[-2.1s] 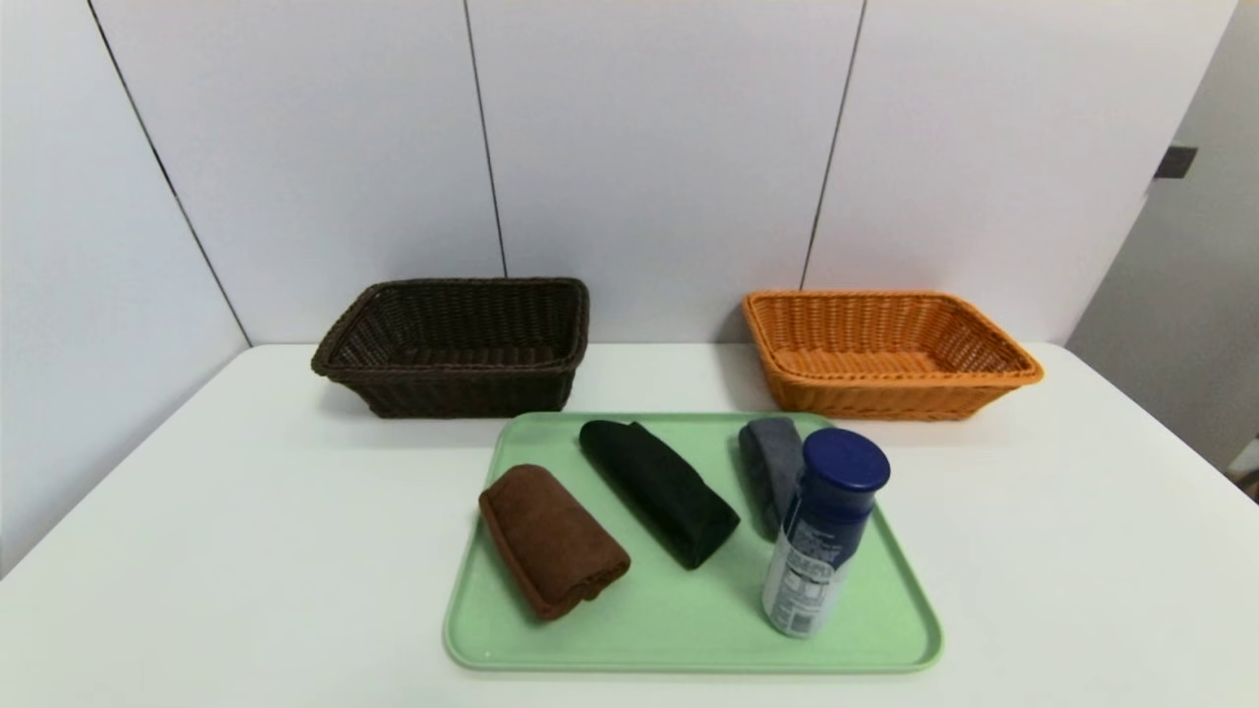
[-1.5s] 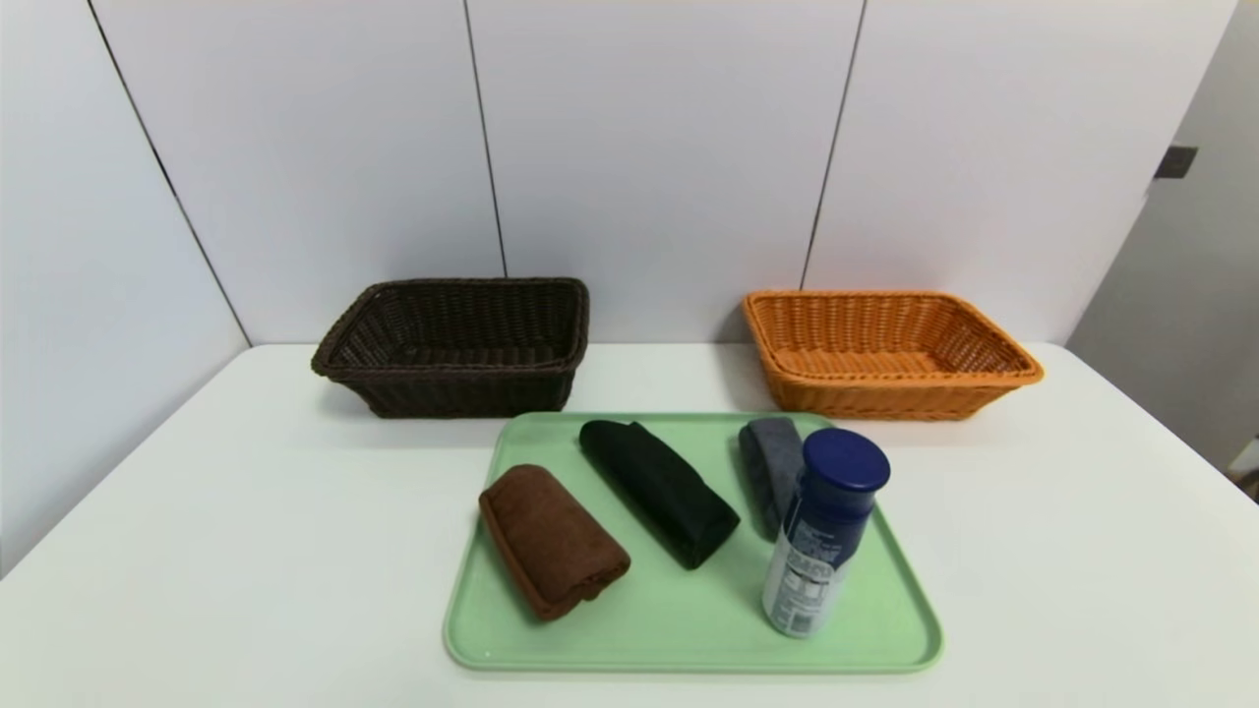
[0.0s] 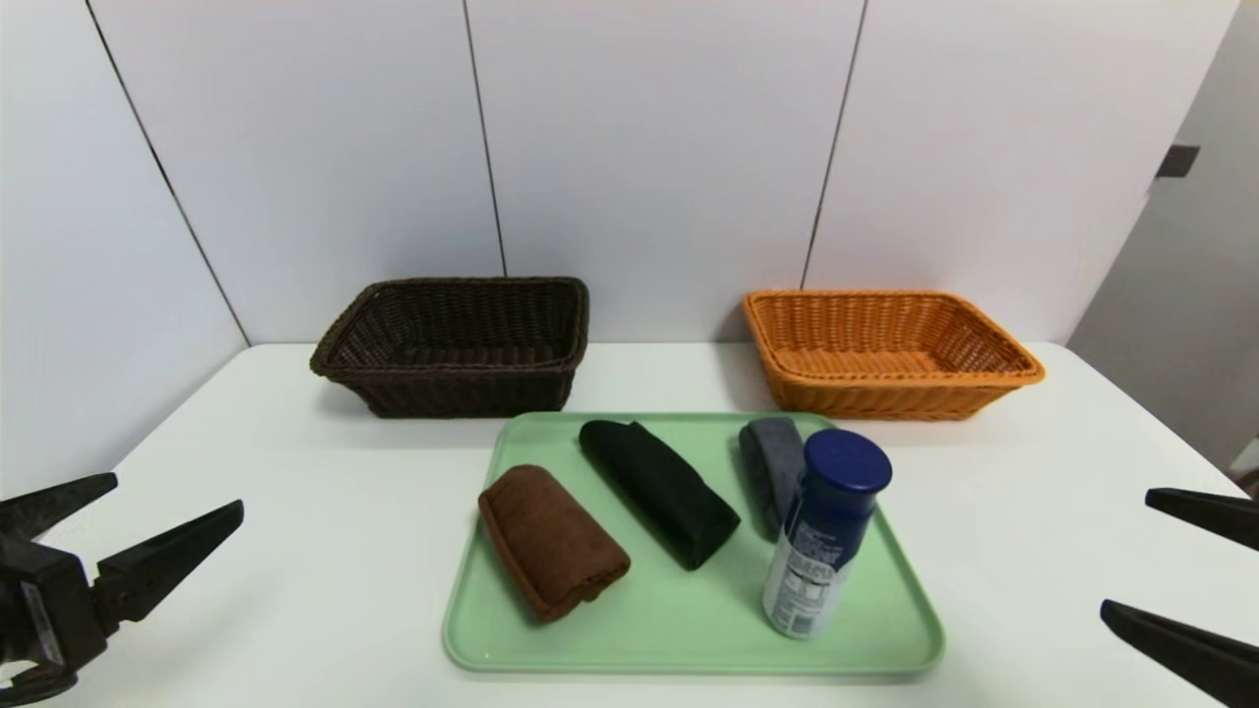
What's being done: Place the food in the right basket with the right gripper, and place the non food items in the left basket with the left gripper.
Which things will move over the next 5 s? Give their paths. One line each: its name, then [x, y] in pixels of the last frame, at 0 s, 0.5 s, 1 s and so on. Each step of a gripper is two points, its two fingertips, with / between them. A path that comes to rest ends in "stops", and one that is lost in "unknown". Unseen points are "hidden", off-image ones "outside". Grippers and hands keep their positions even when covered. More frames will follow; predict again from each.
blue and white bottle: [824, 533] [824, 533] [824, 533] [824, 533] [824, 533] [824, 533] [824, 533] [825, 532] [827, 530] [833, 453] [839, 348]
robot's left gripper: [115, 486]/[234, 507] [171, 486]/[282, 509] [189, 466]/[297, 486] [216, 459]/[321, 480] [229, 463]/[332, 481] [229, 463]/[332, 481] [231, 462]/[333, 480] stops
robot's right gripper: [1102, 605]/[1146, 501] [1015, 684]/[1050, 555] [936, 640]/[983, 533] [829, 573]/[887, 492] [788, 589]/[846, 503] [772, 583]/[832, 502] [754, 575]/[815, 496] [749, 573]/[810, 496] [758, 544]/[798, 499] [771, 535]/[801, 502] [762, 452]/[798, 423]

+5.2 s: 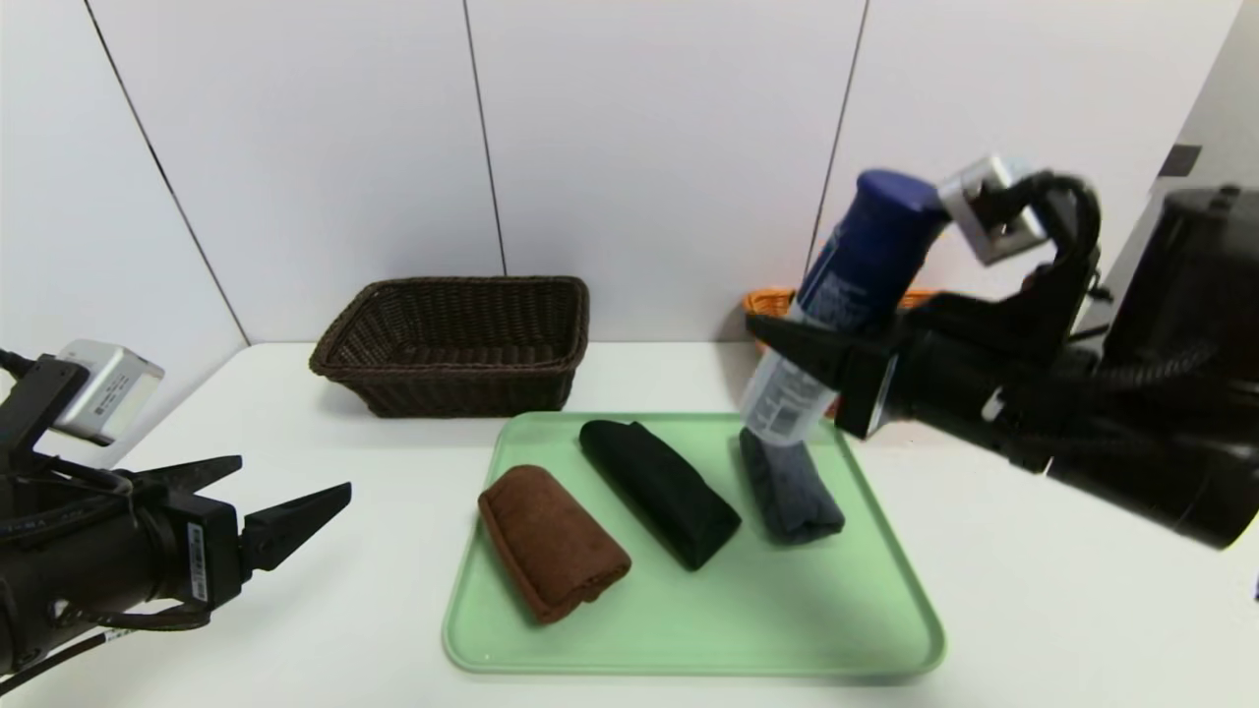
blue and white bottle: [842, 307] [896, 177] [917, 127] [887, 197] [865, 251] [852, 280] [846, 297] [842, 297] stops
robot's left gripper: [241, 466]/[344, 488] [247, 465]/[350, 488] [262, 456]/[363, 480] [268, 449]/[368, 471] [269, 453]/[370, 475] [269, 450]/[369, 473] [270, 452]/[370, 475] [272, 454]/[372, 476] [273, 455]/[372, 478] [265, 423]/[367, 442] [250, 408]/[355, 421]
robot's right gripper: [759, 346]/[798, 327] [856, 113]/[894, 118] [862, 149]/[896, 154] [846, 224]/[879, 225] [835, 261]/[867, 261] [827, 282]/[858, 281] [821, 301]/[852, 300] [817, 296]/[850, 294] [807, 297]/[860, 294] [822, 254]/[890, 246] [868, 199]/[954, 188]

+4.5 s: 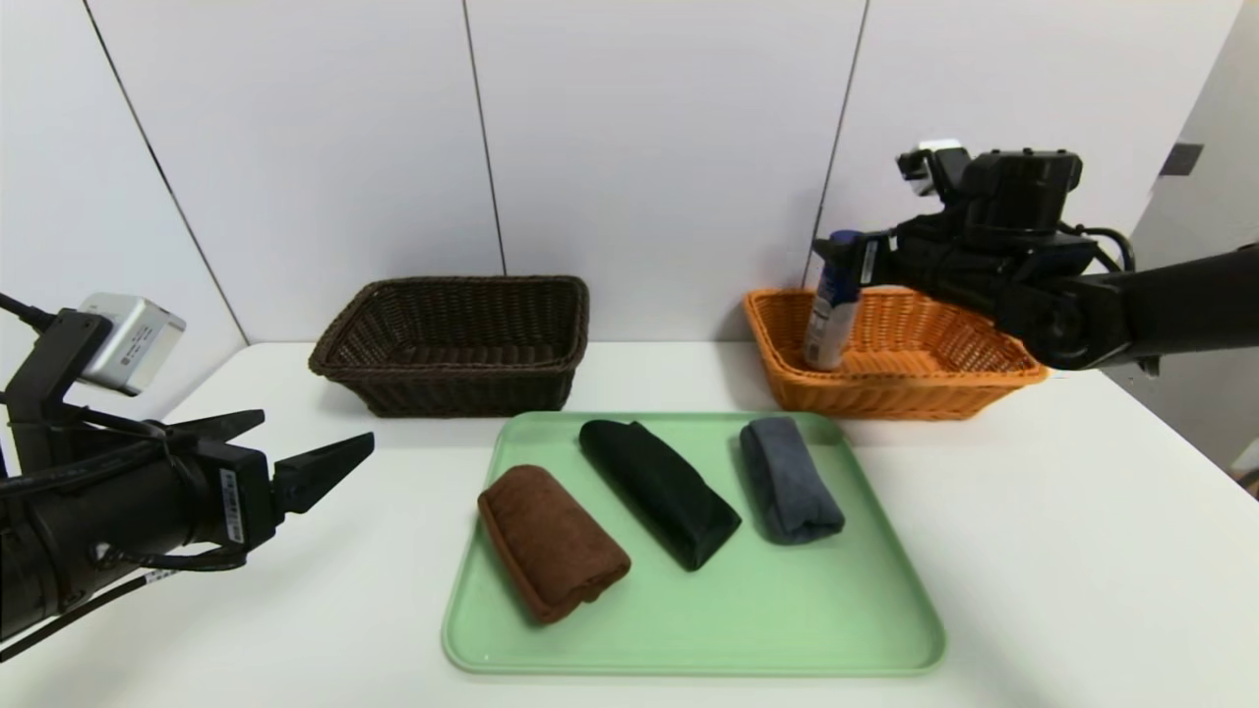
robot's left gripper: [265, 423]/[368, 441] [247, 407]/[353, 420] [212, 430]/[324, 454] [217, 454]/[327, 489] [227, 463]/[337, 497] [229, 471]/[338, 510] [222, 478]/[331, 518] [222, 476]/[330, 517] [224, 478]/[332, 520] [230, 473]/[338, 514] [233, 474]/[341, 514]
robot's right gripper: [824, 250]/[893, 241] [874, 193]/[963, 182] [979, 205]/[1085, 188] [873, 316]/[988, 321] [788, 396]/[903, 393] [762, 448]/[867, 439] [744, 456]/[843, 449] [738, 470]/[835, 462] [736, 473]/[830, 466] [738, 473]/[818, 467] [776, 471]/[787, 470]

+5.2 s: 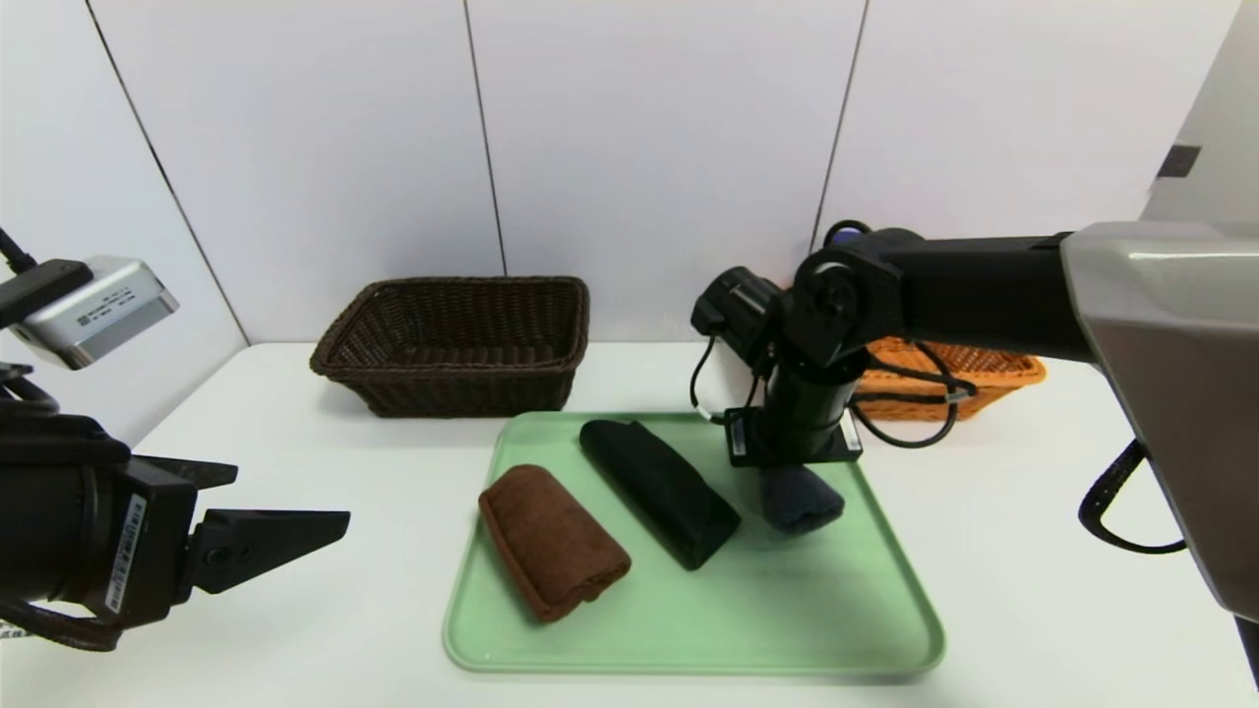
rolled grey towel: [791, 474] [769, 425] [669, 296] [584, 224] [541, 240] [536, 280] [539, 292] [531, 311] [520, 347] [515, 362] [515, 362]
robot's left gripper: [234, 475]/[342, 515] [233, 479]/[341, 520] [227, 487]/[335, 528] [223, 488]/[332, 530] [214, 471]/[330, 507] [212, 486]/[327, 525] [222, 487]/[335, 527] [223, 488]/[336, 528] [219, 496]/[333, 536] [254, 439]/[365, 472] [287, 408]/[406, 423]
robot's right gripper: [775, 470]/[786, 469] [771, 434]/[782, 433] [656, 293]/[666, 295] [576, 207]/[586, 210] [525, 224]/[535, 224] [528, 267]/[537, 266] [527, 276]/[546, 273] [506, 268]/[563, 262] [518, 245]/[593, 241] [551, 163]/[643, 159] [651, 163]/[753, 148]

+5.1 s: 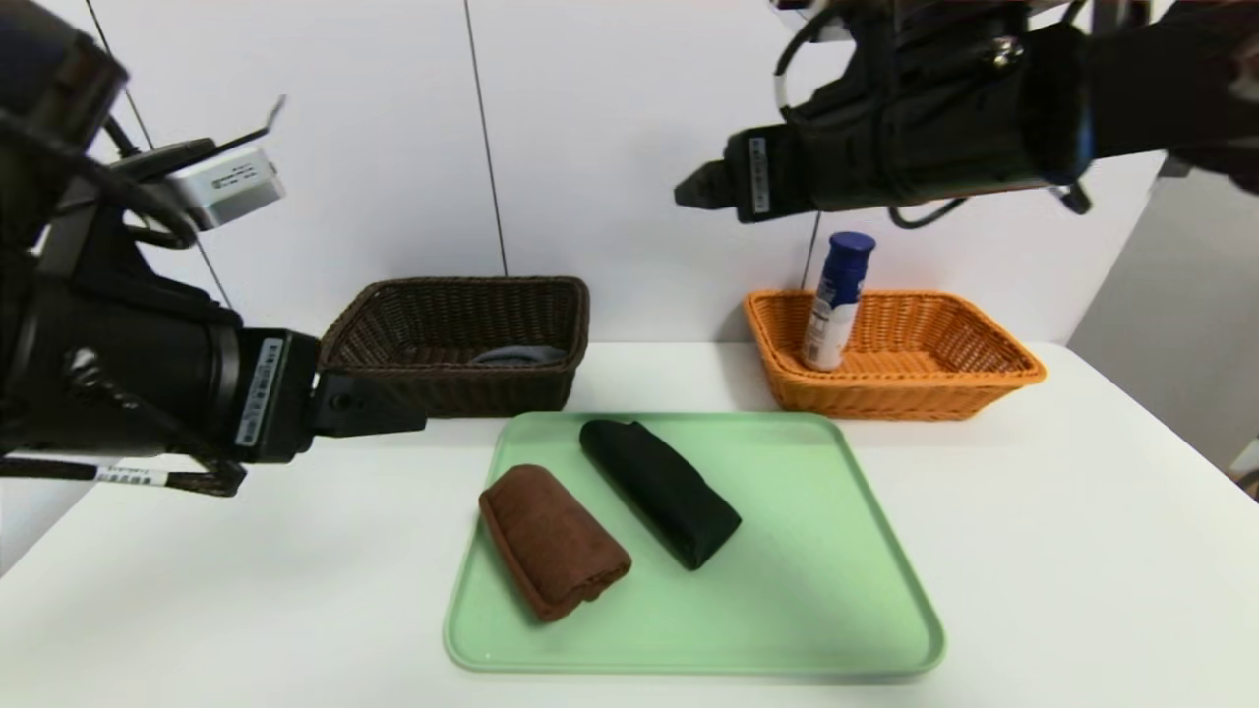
robot's left gripper: [290, 405]/[413, 417] [388, 421]/[526, 400] [454, 496]/[581, 450] [480, 532]/[601, 472] [485, 555]/[604, 493] [474, 570]/[591, 509] [494, 566]/[600, 509] [500, 571]/[600, 517] [495, 575]/[593, 522] [517, 571]/[574, 541] [522, 568]/[558, 553]
robot's right gripper: [673, 181]/[775, 162] [890, 298]/[1010, 280] [912, 331]/[1035, 314] [915, 344]/[1040, 324] [926, 346]/[1053, 324] [922, 329]/[1052, 308] [914, 335]/[1043, 312] [914, 347]/[1042, 323] [916, 356]/[1045, 330] [920, 359]/[1050, 334] [927, 359]/[1057, 333]

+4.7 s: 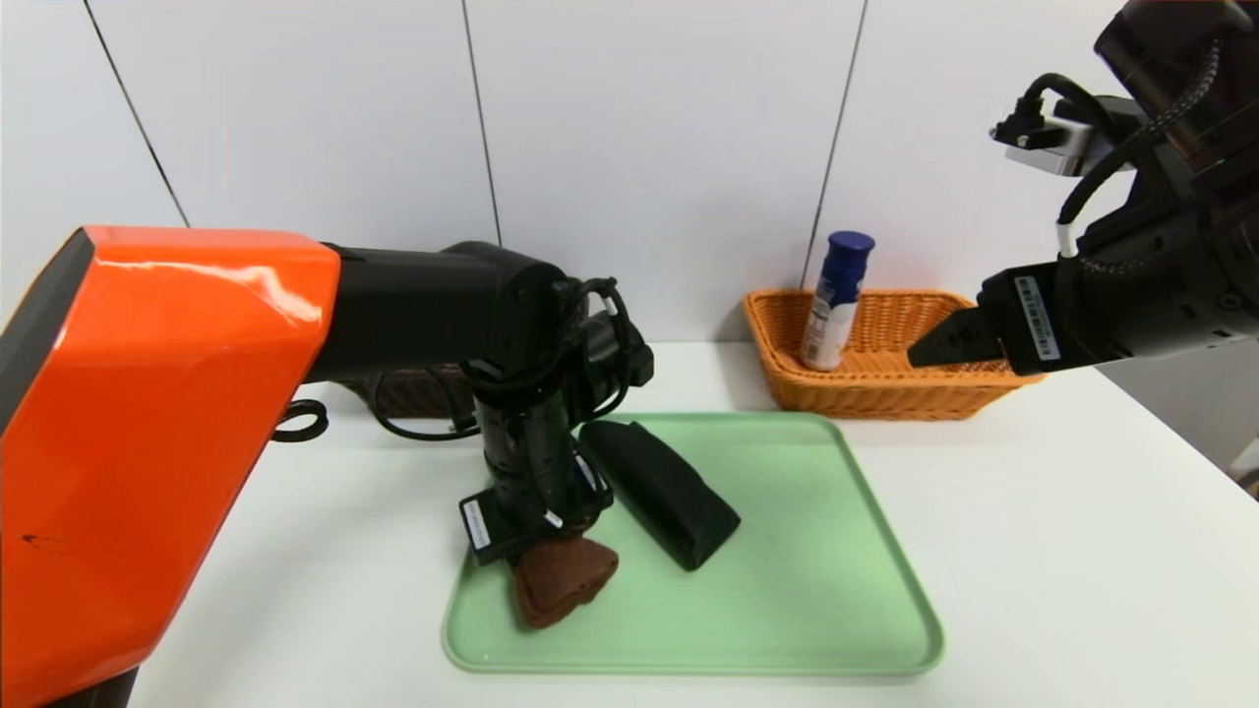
rolled brown towel: [551, 547] [536, 534] [490, 453] [456, 385] [434, 329] [411, 273] [415, 298] [421, 327] stops
robot's left gripper: [522, 572]/[567, 550] [516, 558]/[550, 545] [498, 482]/[536, 470] [423, 354]/[461, 343] [375, 259]/[406, 245] [393, 274]/[419, 263] [411, 315]/[435, 305] [420, 335]/[443, 327] [406, 339]/[453, 322] [371, 326]/[437, 306] [356, 262]/[436, 243]

